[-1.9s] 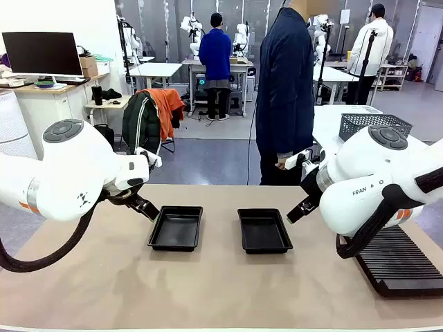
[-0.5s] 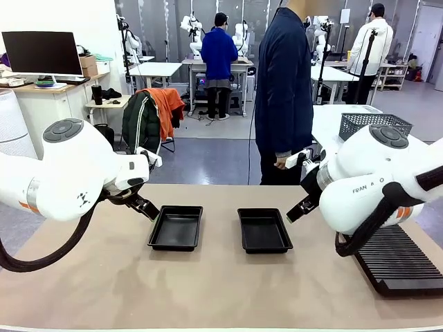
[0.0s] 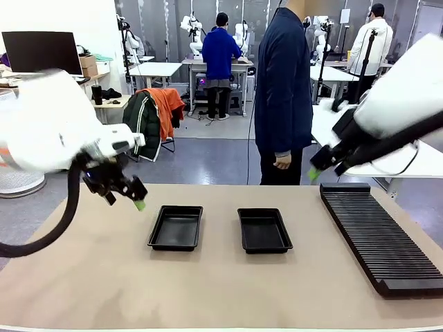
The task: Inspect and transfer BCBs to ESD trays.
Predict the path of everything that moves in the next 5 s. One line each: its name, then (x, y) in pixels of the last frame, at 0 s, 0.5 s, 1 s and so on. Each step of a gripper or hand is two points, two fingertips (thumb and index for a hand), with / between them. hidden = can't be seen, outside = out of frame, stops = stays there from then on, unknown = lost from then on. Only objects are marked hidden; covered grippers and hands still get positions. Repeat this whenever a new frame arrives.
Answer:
green circuit board: hidden hidden hidden hidden hidden hidden (374, 116) (357, 93) (352, 85) stops
hand on the left: (289, 165)/(286, 169) (301, 148)/(297, 154) (319, 137)/(315, 143) (343, 133)/(344, 137) (367, 129)/(372, 131) (372, 129)/(378, 130) (377, 116)/(383, 117) (361, 91)/(364, 95) (356, 82)/(359, 87) (352, 80)/(355, 85) (334, 99)/(337, 102)
hand on the right: outside outside outside outside outside outside outside (345, 77)/(350, 75) (346, 78)/(351, 75) (349, 79)/(356, 74) (354, 83)/(361, 76)
robot's left gripper: (143, 211)/(116, 204) (117, 145)/(86, 152) (94, 106)/(67, 124) (91, 101)/(65, 121) (93, 102)/(67, 122) (90, 98)/(64, 118) (74, 84)/(45, 104) (65, 74)/(33, 92) (57, 66)/(23, 84) (54, 65)/(19, 81) (54, 77)/(15, 96)
robot's right gripper: (334, 175)/(309, 178) (383, 136)/(357, 122) (440, 130)/(414, 104) outside/(432, 99) outside/(429, 100) outside/(433, 94) outside outside outside stops

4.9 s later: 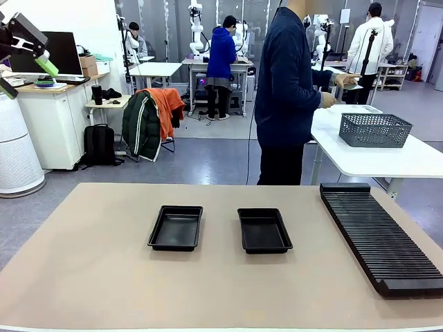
hand on the left: (334, 100)/(337, 103) (333, 95)/(336, 99) (341, 92)/(343, 96) (350, 88)/(351, 93) (353, 87)/(354, 92) (352, 87)/(354, 92) (351, 89)/(354, 94) (352, 91)/(355, 96) (355, 89)/(358, 94) stops
hand on the right: (354, 83)/(361, 76) (354, 82)/(361, 75) (349, 87)/(354, 86) (346, 86)/(352, 86) (346, 84)/(351, 85) (345, 84)/(351, 85) (344, 87)/(349, 87) (343, 89)/(348, 88) (346, 88)/(352, 87) stops
robot's left gripper: (55, 74)/(17, 93) (52, 74)/(11, 92) (53, 69)/(11, 82) (59, 68)/(18, 80) (70, 71)/(30, 81) stops

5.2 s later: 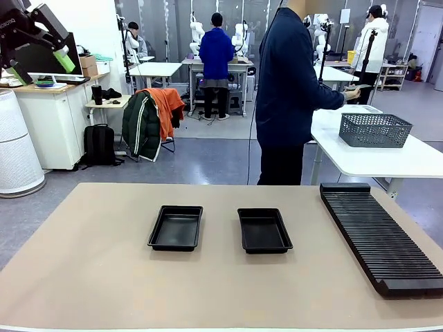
green circuit board: (360, 87) (359, 85) (336, 89) (313, 116) (346, 129) (366, 181) (371, 210) stops
hand on the left: (358, 89)/(360, 93) (357, 87)/(359, 92) (343, 86)/(343, 93) (313, 110)/(310, 125) (261, 151)/(258, 160) (244, 162)/(241, 168) (238, 163)/(236, 168) (229, 167)/(227, 171) (221, 175)/(218, 180) (230, 180)/(227, 185) (248, 181)/(244, 187)
hand on the right: (349, 89)/(355, 86) (348, 88)/(354, 85) (337, 78)/(343, 77) (314, 108)/(317, 111) (349, 121)/(354, 124) (368, 171)/(374, 174) (374, 203)/(379, 205) (374, 184)/(382, 185) (336, 163)/(341, 166) (306, 156)/(308, 159) (298, 147)/(298, 151)

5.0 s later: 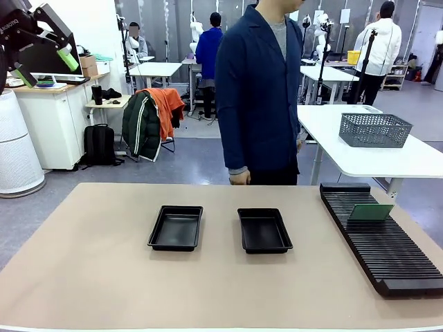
green circuit board: hidden hidden hidden hidden hidden hidden hidden (368, 95) (356, 84) stops
hand on the left: (248, 181)/(244, 187) (272, 170)/(268, 175) (316, 132)/(314, 138) (340, 125)/(342, 129) (359, 127)/(364, 129) (370, 119)/(375, 120) (374, 105)/(380, 104) (375, 91)/(381, 90) (361, 80)/(363, 84) (361, 71)/(364, 78) (345, 90)/(348, 94)
hand on the right: (298, 147)/(298, 151) outside outside outside outside outside outside outside (349, 74)/(356, 71) (350, 75)/(360, 71) (355, 79)/(363, 72)
robot's right gripper: outside (422, 127)/(423, 146) (399, 150)/(408, 170) (388, 171)/(397, 191) (380, 188)/(389, 207) (374, 196)/(384, 215) (370, 200)/(380, 219) (369, 200)/(379, 220) (369, 202)/(378, 219) (369, 206)/(374, 217) (372, 211)/(374, 214)

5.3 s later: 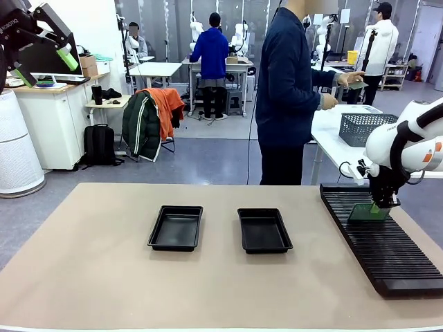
green circuit board: (370, 212) (370, 212) (370, 210) (392, 172) (419, 128) (433, 104) (435, 99) (426, 104) (327, 140) (249, 174) (212, 191)
hand on the left: (335, 101)/(338, 104) (343, 94)/(344, 97) (351, 89)/(352, 93) (361, 88)/(361, 93) (362, 87)/(362, 93) (363, 88)/(363, 93) (363, 88)/(363, 93) (361, 91)/(361, 96) (355, 91)/(357, 95) outside outside
hand on the right: (357, 81)/(365, 73) (357, 82)/(365, 76) (357, 86)/(364, 84) (352, 84)/(357, 84) (351, 84)/(357, 84) (351, 84)/(356, 84) (351, 84)/(356, 84) (350, 86)/(355, 87) (341, 85)/(346, 86) outside outside
robot's right gripper: (373, 212)/(373, 212) (372, 211)/(373, 211) (373, 209)/(373, 210) (394, 173)/(394, 174) (427, 124)/(428, 124) outside outside (431, 102)/(431, 102) (336, 137)/(335, 137) (254, 173)/(253, 172) (202, 187)/(201, 186)

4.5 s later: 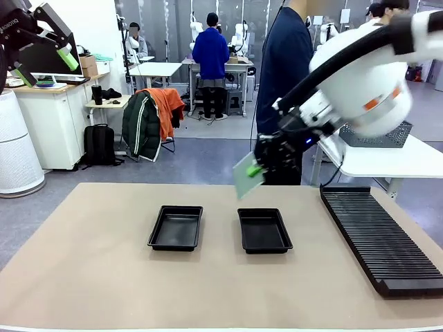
green circuit board: (249, 174) (212, 191) (181, 206) (179, 214) (176, 221) (175, 223) (174, 224) (171, 226) (174, 229) (177, 231) (179, 232)
robot's right gripper: (254, 173)/(253, 172) (202, 187)/(201, 186) (181, 207)/(181, 206) (173, 217)/(172, 217) (177, 221)/(177, 220) (176, 224)/(176, 224) (176, 223)/(176, 223) (174, 226)/(172, 224) (179, 225)/(172, 219) (187, 227)/(173, 218) (202, 217)/(179, 208)

